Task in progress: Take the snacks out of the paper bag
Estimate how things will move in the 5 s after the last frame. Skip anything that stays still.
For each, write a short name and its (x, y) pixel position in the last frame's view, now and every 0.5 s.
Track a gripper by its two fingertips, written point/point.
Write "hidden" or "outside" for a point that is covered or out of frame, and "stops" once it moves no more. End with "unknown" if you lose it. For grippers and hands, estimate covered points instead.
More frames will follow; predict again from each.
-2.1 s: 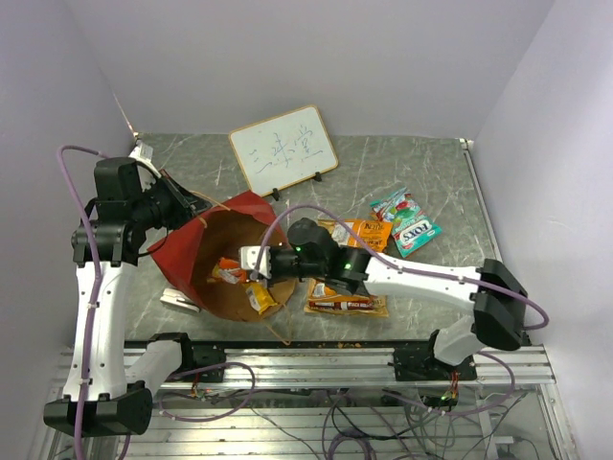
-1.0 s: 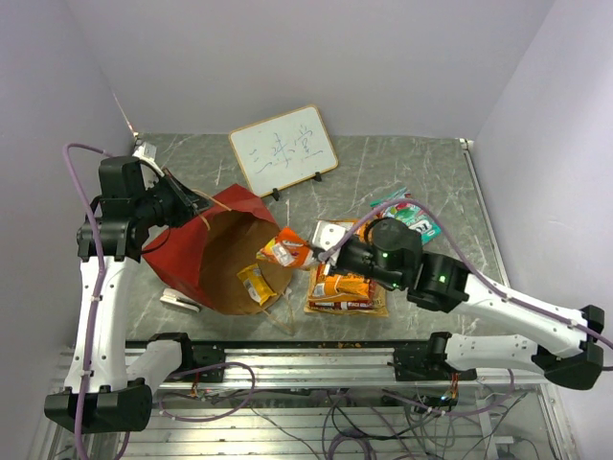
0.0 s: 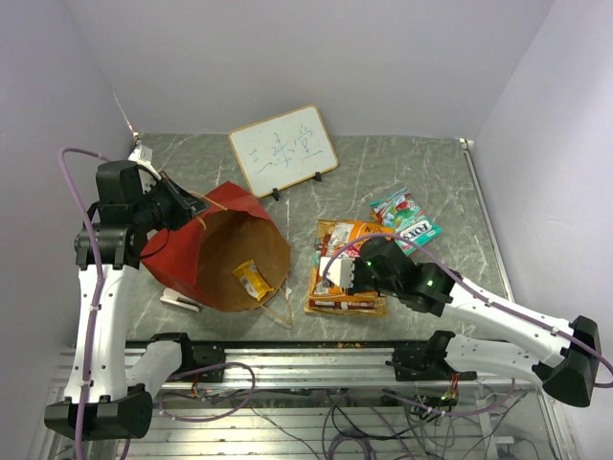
red paper bag: (216, 248) (216, 248) (219, 249) (221, 249) (222, 250) (223, 251) (223, 251) (223, 250) (221, 250) (215, 248) (220, 235)
small yellow snack packet: (253, 281) (253, 281) (252, 281) (251, 281) (248, 282) (244, 283) (242, 282) (242, 280) (245, 274) (255, 235) (290, 205)
robot's left gripper: (209, 204)/(209, 204) (209, 205)/(209, 205) (213, 212)/(213, 212) (215, 218)/(215, 218) (211, 231)/(211, 231) (215, 238)/(215, 238) (218, 229)/(218, 229) (218, 227)/(218, 227) (215, 223)/(215, 223) (212, 208)/(212, 208) (204, 168)/(204, 168)
robot's right gripper: (352, 267)/(352, 266) (353, 296)/(353, 294) (347, 296)/(346, 275) (308, 290)/(312, 263) (256, 294)/(266, 269) (243, 283)/(259, 261) (234, 286)/(252, 263) (238, 287)/(248, 274) (240, 275)/(243, 271) (260, 250)/(263, 245) (298, 213)/(303, 209)

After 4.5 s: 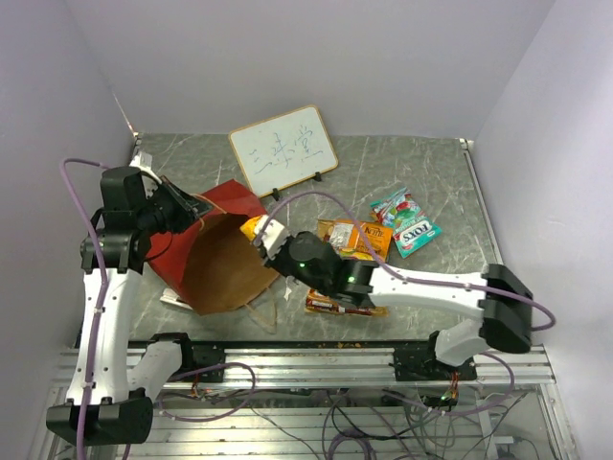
red paper bag: (215, 248) (221, 234) (220, 222) (188, 219) (179, 220) (179, 220) (164, 222) (157, 225) stops
small yellow snack packet: (256, 231) (294, 203) (329, 181) (350, 191) (351, 205) (350, 206) (344, 203) (342, 205) (340, 207) (340, 211) (352, 230)
robot's left gripper: (212, 206)/(212, 206) (202, 165)/(202, 165) (167, 181)/(167, 181) (128, 212)/(128, 212) (119, 223)/(123, 217) (103, 229)/(115, 210) (85, 256)/(101, 231) (67, 266)/(87, 230) (71, 256)/(93, 219) (54, 246)/(78, 206) (91, 186)/(133, 167)
robot's right gripper: (263, 247)/(266, 242) (300, 212)/(305, 208) (326, 195)/(331, 192) (349, 204)/(354, 202) (353, 221)/(358, 219) (354, 222)/(358, 220) (348, 219)/(352, 216) (343, 222)/(347, 220) (343, 222)/(347, 220) (345, 224)/(348, 221) (356, 235)/(358, 231)

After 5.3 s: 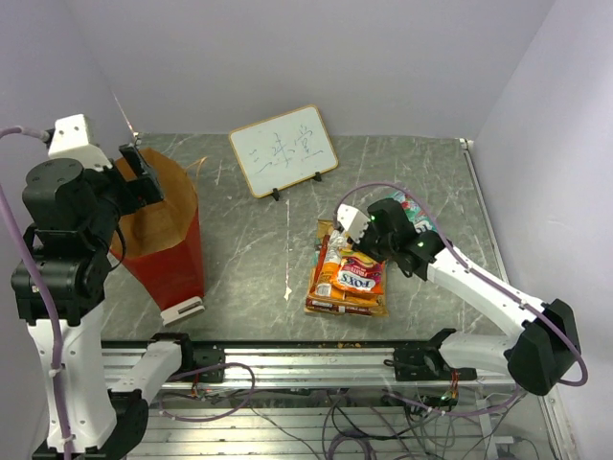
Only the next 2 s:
small yellow snack packet: (360, 241) (371, 246) stops
robot's left gripper: (110, 178)/(154, 168) (149, 166)/(191, 165) (164, 160)/(203, 156) (174, 152)/(210, 146) (154, 144)/(193, 137)
robot's right gripper: (365, 246)/(367, 242) (367, 254)/(369, 250) (362, 252)/(379, 228) (348, 219)/(383, 210) (409, 155)/(449, 160)

